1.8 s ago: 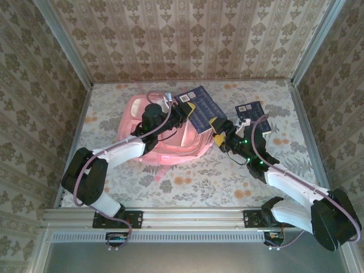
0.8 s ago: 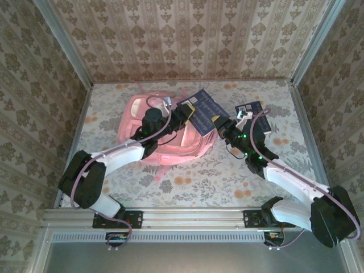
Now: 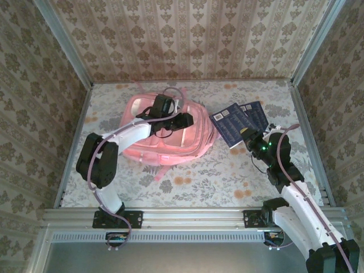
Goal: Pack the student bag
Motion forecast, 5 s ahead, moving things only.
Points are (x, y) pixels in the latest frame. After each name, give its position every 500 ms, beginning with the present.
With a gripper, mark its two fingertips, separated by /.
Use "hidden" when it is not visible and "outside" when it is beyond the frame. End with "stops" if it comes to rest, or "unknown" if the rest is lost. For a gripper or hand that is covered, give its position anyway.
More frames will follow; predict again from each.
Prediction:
navy blue book: (233, 125) (232, 127) (232, 128) (231, 129) (230, 131) (229, 132) (227, 133) (225, 135) (207, 139) (183, 135) hidden
robot's left gripper: (187, 124)/(193, 122) (187, 127)/(193, 125) (182, 123)/(188, 121) (187, 126)/(193, 124) (189, 127)/(194, 126) (191, 125)/(191, 125) (185, 119)/(185, 119) (172, 112)/(172, 112) (172, 108)/(172, 108) stops
robot's right gripper: (242, 130)/(242, 132) (241, 132)/(242, 133) (241, 133)/(241, 134) (239, 135)/(239, 136) (238, 136)/(239, 137) (239, 137)/(239, 138) (241, 136)/(242, 137) (236, 137)/(236, 138) (216, 139)/(216, 140) (189, 133)/(190, 134) (170, 130)/(176, 134)

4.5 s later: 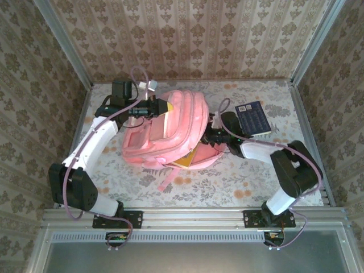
pink backpack: (169, 130) (168, 130) (169, 130) (170, 130) (171, 134) (172, 137) stops
robot's left gripper: (172, 108)/(172, 108) (171, 107)/(171, 107) (168, 106)/(168, 106) (166, 108)/(166, 108) (178, 115)/(179, 115) (188, 113)/(194, 113) (194, 116)/(198, 116) (195, 112)/(197, 113) (190, 107)/(192, 107) (190, 107)/(193, 106) (194, 113)/(197, 113)
robot's right gripper: (190, 133)/(191, 134) (171, 130)/(176, 134) (181, 127)/(195, 134) (196, 128)/(212, 134) (229, 122)/(246, 130) (248, 113)/(264, 124) (251, 108)/(268, 117) (252, 120)/(269, 126) (257, 122)/(266, 125) (260, 125)/(260, 125) (261, 127)/(262, 128)

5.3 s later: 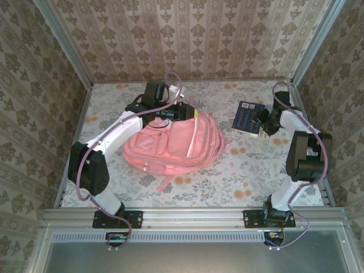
pink backpack: (172, 137) (172, 137) (172, 137) (172, 137) (172, 137) (172, 137) (172, 137) (172, 137) (169, 137) (163, 139) (163, 139)
navy blue book: (248, 118) (248, 118) (248, 118) (248, 118) (248, 118) (248, 115) (248, 113) (248, 115) (249, 114) (250, 106) (246, 105)
robot's left gripper: (195, 115)/(198, 115) (195, 116)/(197, 116) (228, 105)/(237, 105) (226, 118)/(237, 117) (231, 120)/(241, 118) (235, 120)/(243, 117) (236, 121)/(243, 118) (233, 123)/(241, 120) (224, 115)/(234, 112) (215, 117)/(226, 114) (215, 113)/(221, 106)
robot's right gripper: (254, 121)/(263, 129) (252, 120)/(261, 129) (252, 120)/(260, 129) (253, 118)/(260, 128) (254, 117)/(261, 127) (251, 114)/(256, 123) (249, 111)/(254, 119) (251, 114)/(253, 117) (252, 111)/(253, 114) (253, 104)/(254, 107) (250, 103)/(251, 106)

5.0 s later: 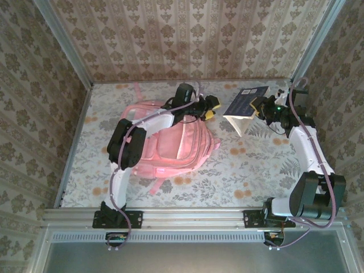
navy blue book: (246, 105) (244, 106) (242, 107) (240, 105) (233, 105) (228, 103) (223, 101) (219, 98) (216, 97) (213, 97) (206, 110)
robot's left gripper: (215, 113)/(221, 105) (227, 106)/(229, 97) (228, 105)/(228, 96) (227, 101)/(227, 98) (225, 102)/(225, 100) (213, 90)/(214, 88) (210, 95)/(210, 93) (205, 88)/(205, 87) (203, 87)/(203, 86) (198, 91)/(199, 89) (193, 109)/(196, 102)
robot's right gripper: (250, 103)/(251, 106) (247, 103)/(247, 105) (244, 103)/(245, 106) (239, 105)/(241, 111) (243, 103)/(250, 117) (242, 110)/(250, 126) (238, 107)/(243, 121) (226, 104)/(230, 118) (216, 95)/(216, 106) (220, 100)/(220, 101) (216, 111)/(217, 111)

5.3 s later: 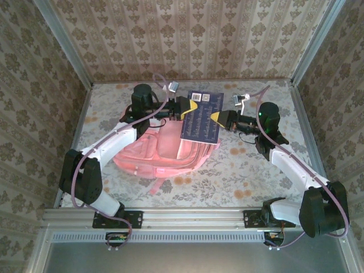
navy blue book: (202, 117) (201, 117) (193, 104) (196, 106) (197, 103) (202, 109) (221, 124) (224, 135) stops
robot's left gripper: (195, 111)/(197, 106) (194, 109)/(195, 108) (184, 99)/(184, 98) (187, 102)/(187, 101) (187, 100)/(188, 99) (187, 106)/(189, 103) (171, 117)/(179, 113) (181, 129)/(189, 127) (184, 133)/(190, 132) (184, 137)/(189, 136) (186, 136)/(186, 136)
robot's right gripper: (212, 116)/(212, 116) (209, 117)/(210, 120) (205, 119)/(206, 124) (204, 115)/(204, 121) (204, 114)/(205, 118) (207, 116)/(207, 117) (228, 130)/(229, 131) (229, 140)/(230, 141) stops

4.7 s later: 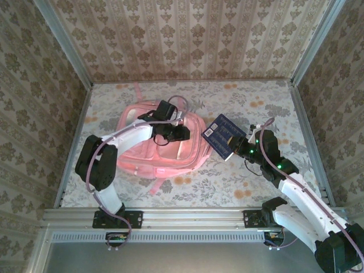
pink backpack: (163, 139) (163, 139) (164, 140) (165, 140) (166, 140) (165, 138) (165, 138) (165, 138) (164, 137) (165, 134) (168, 129)
navy blue book: (224, 136) (225, 135) (212, 136) (198, 137) (188, 138) hidden hidden hidden hidden hidden (170, 142)
yellow book: hidden hidden hidden hidden (172, 160) (172, 159) (172, 158) (172, 158) (171, 157) (171, 156) (170, 152)
robot's left gripper: (185, 138)/(189, 138) (187, 135)/(187, 135) (176, 125)/(176, 125) (170, 120)/(170, 120) (170, 118)/(170, 118) (166, 115)/(166, 115) (165, 115)/(165, 115) (165, 115)/(165, 115) (164, 115)/(164, 115) (162, 111)/(162, 111) (149, 100)/(149, 100)
robot's right gripper: (229, 140)/(231, 141) (231, 140)/(233, 140) (237, 139)/(239, 139) (215, 143)/(216, 143) (185, 138)/(186, 138) (167, 136)/(178, 141) (187, 132)/(202, 136) (208, 146)/(223, 148) (216, 152)/(216, 152) (212, 142)/(212, 142) (215, 144)/(215, 144)

